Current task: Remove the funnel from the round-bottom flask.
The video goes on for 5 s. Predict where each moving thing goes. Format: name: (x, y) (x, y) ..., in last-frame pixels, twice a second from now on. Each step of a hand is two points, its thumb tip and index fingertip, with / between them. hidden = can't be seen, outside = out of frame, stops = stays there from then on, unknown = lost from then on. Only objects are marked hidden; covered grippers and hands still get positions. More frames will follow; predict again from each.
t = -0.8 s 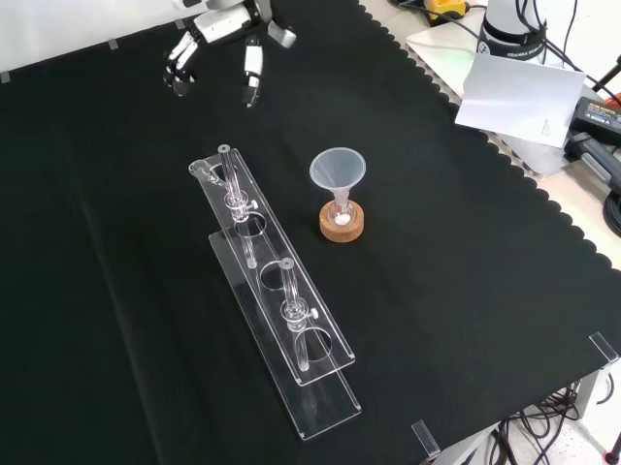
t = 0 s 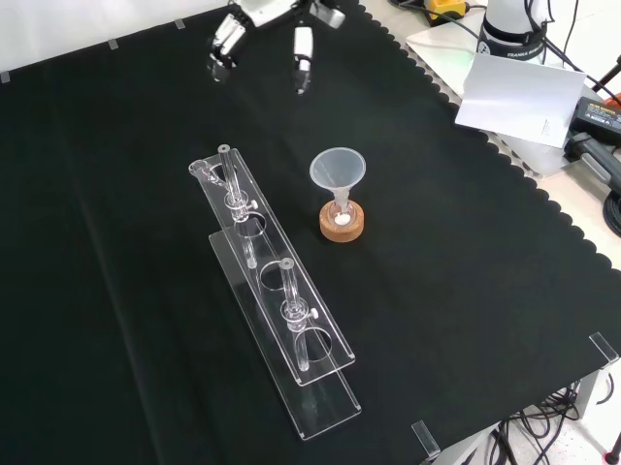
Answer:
white five-fingered robot hand: (301, 93)/(221, 80) (342, 99)/(255, 97) (362, 108)/(271, 111) (377, 121)/(284, 128) (389, 142)/(294, 154) (376, 142)/(283, 155) (384, 158)/(292, 174) (389, 164)/(298, 184) (387, 167)/(298, 187) (385, 171)/(296, 189) (383, 177)/(298, 195)

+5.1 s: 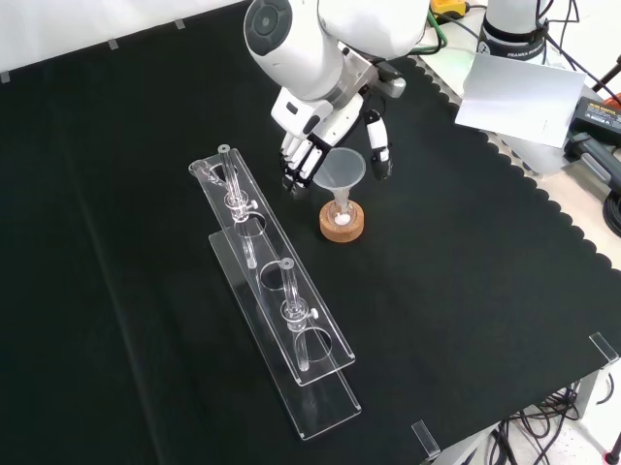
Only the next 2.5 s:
translucent plastic funnel: (339, 174) (339, 174) (339, 171) (338, 163) (342, 153) (345, 138)
white five-fingered robot hand: (383, 178)/(298, 197) (378, 179)/(299, 199) (374, 179)/(310, 192) (369, 173)/(314, 181) (372, 164)/(318, 171) (375, 150)/(320, 155)

